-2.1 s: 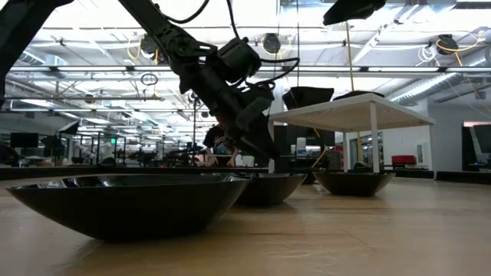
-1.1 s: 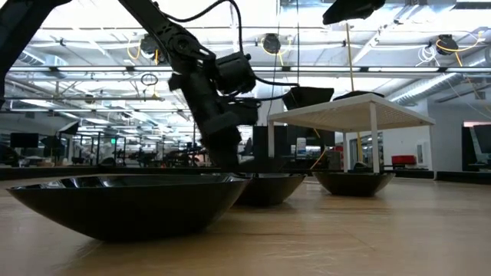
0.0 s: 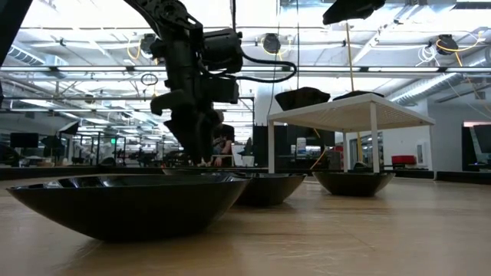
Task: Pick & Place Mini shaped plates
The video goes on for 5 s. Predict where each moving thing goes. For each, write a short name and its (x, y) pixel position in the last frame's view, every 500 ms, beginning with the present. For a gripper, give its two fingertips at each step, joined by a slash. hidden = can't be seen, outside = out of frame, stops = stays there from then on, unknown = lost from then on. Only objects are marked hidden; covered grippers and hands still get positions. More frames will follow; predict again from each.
black mini plate: (195, 178) (195, 178) (194, 178) (194, 170) (189, 165) (195, 147) (253, 62) (265, 33) (270, 21) stops
robot's left gripper: (209, 161)/(199, 162) (206, 168)/(202, 168) (206, 169)/(204, 169) (202, 175)/(201, 175) (198, 178)/(197, 178) (198, 147)/(198, 147) (251, 40)/(252, 40) (256, 11)/(256, 11) (256, 12)/(256, 12) (256, 12)/(256, 12) (259, 8)/(259, 8)
robot's right gripper: (323, 18)/(323, 22) (323, 18)/(323, 22) (323, 18)/(323, 22) (323, 18)/(323, 22) (323, 18)/(323, 22) (323, 18)/(323, 22) (315, 12)/(317, 16) (302, 20)/(306, 23) (287, 24)/(295, 30) (285, 18)/(291, 23) (289, 20)/(289, 20)

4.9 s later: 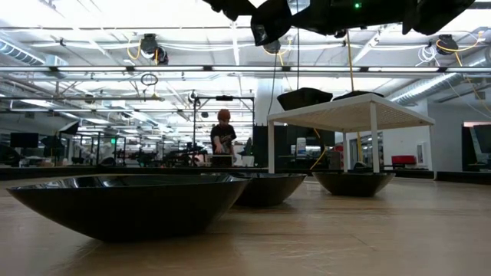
black mini plate: (271, 21) (273, 12) (275, 14) (314, 7) (347, 37) (357, 68) (359, 85) (360, 98) (360, 98) (360, 98) hidden
robot's left gripper: (257, 11)/(257, 11) outside outside (208, 32)/(204, 30) (189, 33)/(191, 33) (197, 47)/(201, 52) (198, 55)/(203, 59) (197, 57)/(202, 60) (197, 55)/(203, 57) (194, 68)/(200, 67) (197, 69)/(200, 65)
robot's right gripper: (288, 19)/(289, 20) (288, 17)/(288, 17) (288, 22)/(288, 22) (324, 10)/(324, 10) (368, 34)/(368, 34) (374, 71)/(374, 71) (373, 75)/(374, 76) (358, 71)/(364, 75) (304, 30)/(305, 41) (388, 126)/(396, 131) (386, 175)/(397, 181)

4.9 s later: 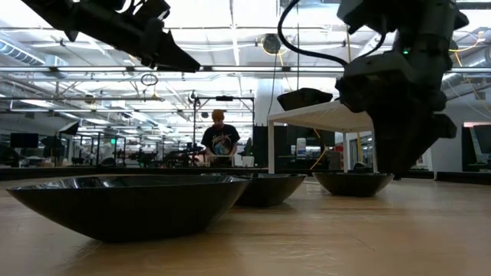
black mini plate: (354, 183) (355, 184) (357, 183) (360, 179) (337, 128) (321, 59) (327, 45) (343, 57) (353, 65) (355, 74) (356, 93)
robot's right gripper: (383, 171)/(394, 177) (376, 176)/(386, 182) (379, 181)/(382, 183) (364, 176)/(365, 176) (346, 132)/(346, 132) (326, 55)/(326, 55) (340, 40)/(340, 40) (360, 53)/(360, 53) (374, 64)/(374, 64) (376, 76)/(376, 76) (375, 75)/(377, 76)

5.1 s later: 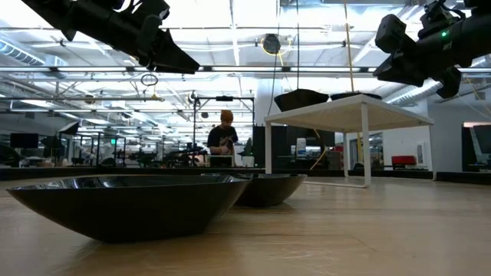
black mini plate: (255, 189) (255, 189) (255, 189) (255, 189) (255, 189) (255, 189) (255, 189) (240, 188) (202, 187) (188, 175) (191, 184)
robot's left gripper: (196, 70)/(199, 66) (196, 70)/(199, 66) (212, 97)/(206, 91) (232, 113)/(229, 97) (227, 109)/(234, 77) (188, 190)/(206, 166) (194, 200)/(213, 178) (177, 198)/(192, 183) (174, 176)/(185, 171) (167, 178)/(173, 174) (170, 182)/(173, 179)
robot's right gripper: (375, 74)/(378, 76) (371, 69)/(379, 75) (356, 49)/(362, 54) outside (388, 6)/(392, 6) stops

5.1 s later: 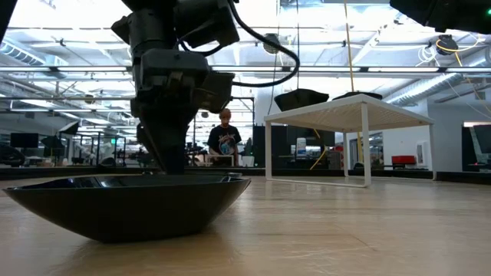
black mini plate: (192, 186) (188, 185) (236, 126) (320, 31) (320, 34) (321, 37) (323, 30) (323, 31) (324, 32) (337, 33) (344, 38)
robot's left gripper: (175, 181)/(177, 177) (174, 177)/(174, 177) (223, 122)/(223, 122) (299, 39)/(299, 39) (304, 41)/(304, 41) (302, 29)/(302, 29) (305, 23)/(305, 23) (304, 24)/(305, 24) (307, 23)/(308, 23) outside (217, 43)/(228, 53)
robot's right gripper: (391, 6)/(394, 7) (391, 6)/(394, 7) (391, 6)/(394, 7) (391, 6)/(394, 7) (390, 7)/(393, 9) (364, 17)/(368, 24) (346, 25)/(348, 33) (333, 40)/(335, 44) (334, 42)/(334, 43) (336, 48)/(336, 48) (363, 43)/(363, 43)

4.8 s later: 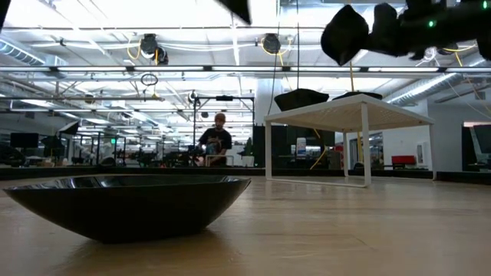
black mini plate: (357, 100) (357, 100) (364, 101) (370, 102) (371, 103) (369, 102) (363, 101) (358, 100) stops
black mini plate: (357, 98) (357, 98) (364, 100) (370, 102) (371, 102) (369, 101) (363, 100) (358, 98) stops
black mini plate: (344, 34) (343, 44) (352, 62) (366, 67) (372, 68) (370, 72) (362, 71) (354, 69) (347, 86) (346, 90) (355, 95)
black mini plate: (357, 100) (357, 100) (364, 102) (370, 103) (371, 103) (369, 103) (363, 102) (358, 101) stops
robot's left gripper: (240, 11)/(251, 20) (199, 80)/(206, 96) (207, 63)/(214, 82) (210, 68)/(216, 86) (211, 70)/(218, 87) stops
robot's right gripper: (354, 45)/(354, 45) (359, 44)/(359, 44) (360, 77)/(360, 77) (367, 70)/(367, 70) (386, 82)/(386, 82) (383, 87)/(383, 87) (370, 85)/(370, 85) (365, 82)/(365, 82) (362, 78)/(367, 85) (361, 68)/(368, 77) (363, 57)/(369, 66)

